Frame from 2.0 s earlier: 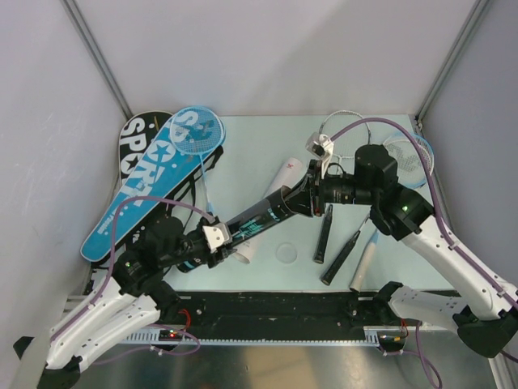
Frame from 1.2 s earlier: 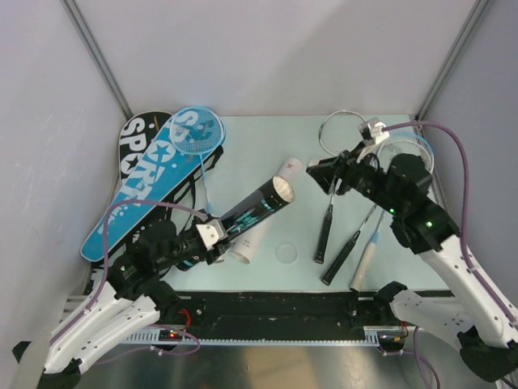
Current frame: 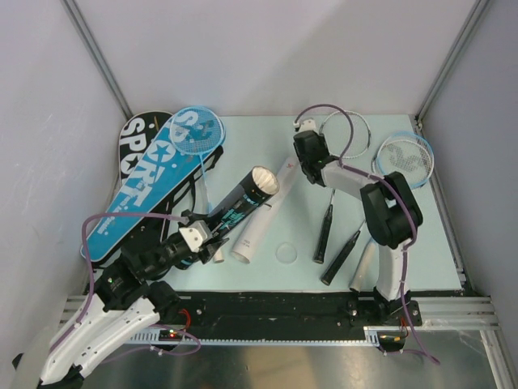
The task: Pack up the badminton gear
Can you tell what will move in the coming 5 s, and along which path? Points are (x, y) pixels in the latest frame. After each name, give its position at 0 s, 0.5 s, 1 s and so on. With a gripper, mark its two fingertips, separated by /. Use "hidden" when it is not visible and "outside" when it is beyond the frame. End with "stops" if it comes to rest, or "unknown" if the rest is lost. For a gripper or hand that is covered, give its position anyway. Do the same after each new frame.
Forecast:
black shuttlecock tube: (228, 217) (227, 216) (227, 216) (227, 216) (228, 214) (229, 216) (232, 221) (235, 226) stops
white feather shuttlecock: hidden hidden hidden hidden (312, 145) (306, 160) (300, 181) (293, 202) (287, 211) (280, 211) (277, 211)
robot's right gripper: (311, 159)/(323, 156) (312, 165)/(321, 160) (318, 164)/(320, 163) (325, 151)/(325, 151) (325, 130)/(325, 130) (320, 161)/(320, 161) (320, 187)/(320, 187) (301, 205)/(301, 205) (298, 207)/(298, 207) (285, 204)/(285, 204) (280, 202)/(280, 202)

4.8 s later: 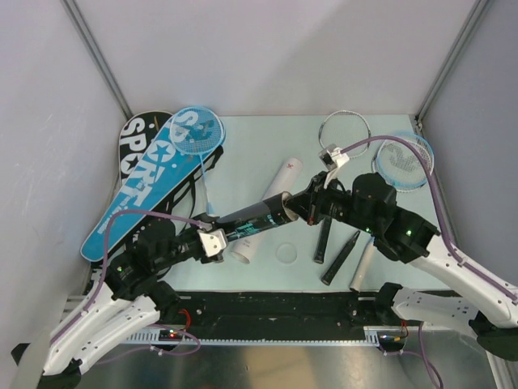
black shuttlecock tube: (236, 225) (237, 223) (236, 219) (223, 209) (208, 208) (195, 206) (197, 205) (210, 212) (227, 220) (232, 223) (236, 225)
clear round lid: (286, 253) (286, 253) (286, 253) (286, 253) (286, 253) (286, 252) (287, 245) (299, 221) (311, 198) (305, 205) (300, 212)
robot's left gripper: (221, 220)/(229, 241) (220, 220)/(228, 241) (215, 214)/(226, 234) (194, 209)/(210, 227) (183, 209)/(202, 223) (182, 208)/(201, 222) (182, 208)/(201, 222) (191, 210)/(209, 225) (218, 220)/(228, 240) (220, 216)/(228, 237) (222, 216)/(229, 238)
robot's right gripper: (283, 202)/(283, 202) (280, 202)/(283, 201) (309, 196)/(316, 191) (302, 219)/(311, 218) (296, 241)/(303, 240) (291, 247)/(297, 246) (297, 246)/(297, 246) (306, 213)/(306, 213) (322, 187)/(322, 187) (319, 200)/(319, 200) (299, 212)/(299, 212)

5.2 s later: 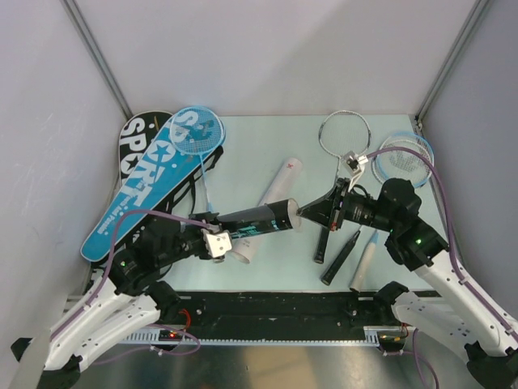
black shuttlecock tube: (239, 226) (239, 226) (239, 227) (239, 227) (238, 229) (235, 232) (234, 231) (234, 229) (234, 220) (241, 192) (253, 162)
clear round lid: (297, 216) (296, 215) (295, 215) (294, 214) (291, 220) (283, 227) (278, 225) (276, 221) (277, 205) (285, 160) (292, 113)
robot's left gripper: (220, 216)/(227, 238) (220, 216)/(227, 238) (219, 217)/(226, 238) (218, 217)/(225, 239) (220, 219)/(225, 241) (219, 222)/(224, 244) (218, 222)/(224, 243) (218, 221)/(224, 243) (222, 213)/(230, 235) (225, 192)/(237, 211) (241, 160)/(256, 173)
robot's right gripper: (297, 211)/(297, 211) (303, 207)/(303, 207) (299, 207)/(299, 207) (295, 210)/(302, 205) (289, 213)/(293, 208) (279, 220)/(280, 216) (276, 218)/(277, 215) (274, 215)/(276, 211) (288, 205)/(294, 198) (315, 205)/(329, 194) (328, 213)/(348, 204)

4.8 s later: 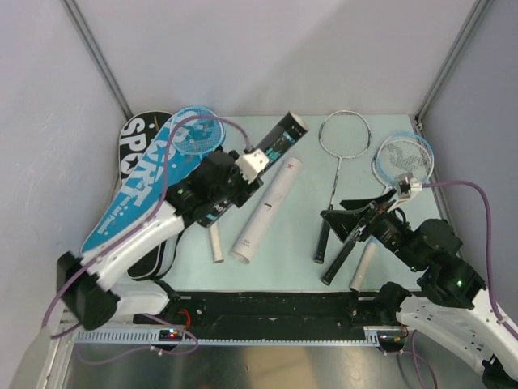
black shuttlecock tube: (253, 169) (251, 147) (250, 151) (253, 163) stops
clear round lid: (298, 122) (281, 96) (279, 103) (284, 126) stops
robot's left gripper: (236, 172)/(250, 188) (241, 152)/(257, 161) (239, 154)/(255, 163) (234, 141)/(256, 152) (189, 150)/(218, 150) (189, 198)/(207, 190) (200, 211)/(214, 205) (209, 213)/(213, 211) (211, 207)/(212, 207) (214, 204)/(215, 203) (218, 203)/(219, 203)
robot's right gripper: (321, 210)/(340, 201) (338, 218)/(359, 210) (335, 216)/(359, 211) (338, 217)/(363, 214) (338, 217)/(365, 221) (336, 218)/(362, 221) (333, 216)/(358, 219) (331, 216)/(355, 219) (320, 217)/(341, 218) (262, 219)/(280, 219) (219, 226)/(234, 224)

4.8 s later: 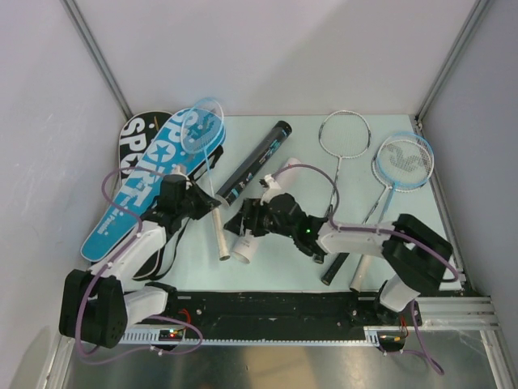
blue badminton racket: (210, 178) (210, 176) (201, 168) (210, 154) (239, 135) (270, 129) (292, 120) (295, 121) (278, 130) (273, 141) (270, 147)
blue racket bag: (152, 185) (152, 185) (152, 185) (152, 185) (152, 185) (152, 185) (152, 185) (153, 184) (160, 180) (172, 186) (180, 190)
robot's left gripper: (217, 203)/(218, 203) (218, 203)/(218, 203) (216, 202)/(216, 202) (207, 203)/(219, 195) (177, 188)/(199, 187) (154, 194)/(169, 200) (154, 198)/(165, 203) (155, 200)/(155, 200) (158, 185)/(158, 185) (177, 192)/(177, 192) (190, 190)/(193, 188)
robot's right gripper: (226, 226)/(242, 224) (212, 228)/(223, 226) (210, 226)/(216, 225) (217, 222)/(221, 222) (241, 200)/(244, 200) (277, 203)/(280, 203) (295, 200)/(298, 199) (298, 203)/(301, 202) (289, 215)/(292, 213) (285, 226)/(288, 224) (281, 230)/(285, 229)

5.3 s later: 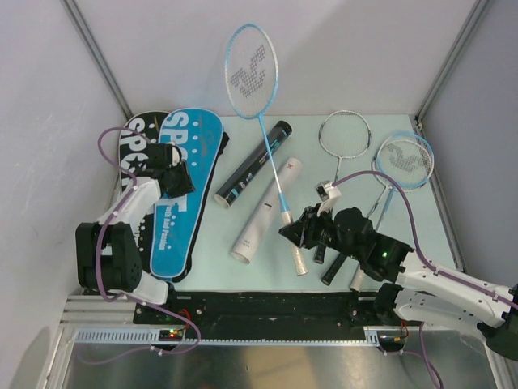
blue badminton racket: (269, 148) (269, 146) (271, 147) (259, 177) (256, 201) (243, 213) (220, 209) (211, 204) (205, 198) (199, 192) hidden
blue racket bag: (184, 191) (184, 191) (183, 190) (187, 186) (189, 187) (191, 189) (192, 193) stops
robot's left gripper: (186, 193)/(194, 190) (195, 199)/(207, 199) (198, 200)/(198, 200) (191, 184)/(191, 184) (192, 184)/(192, 184) (195, 184)/(195, 184) (199, 190)/(199, 190) (201, 193)/(201, 193) (197, 195)/(197, 195) (199, 196)/(199, 196) (196, 198)/(196, 198)
robot's right gripper: (281, 230)/(285, 228) (279, 229)/(283, 227) (283, 228)/(286, 227) (272, 244)/(275, 243) (272, 260)/(274, 260) (257, 271)/(259, 271) (235, 259)/(238, 260) (222, 245)/(225, 245) (223, 238)/(226, 238) (220, 234)/(223, 234) (209, 241)/(212, 241)

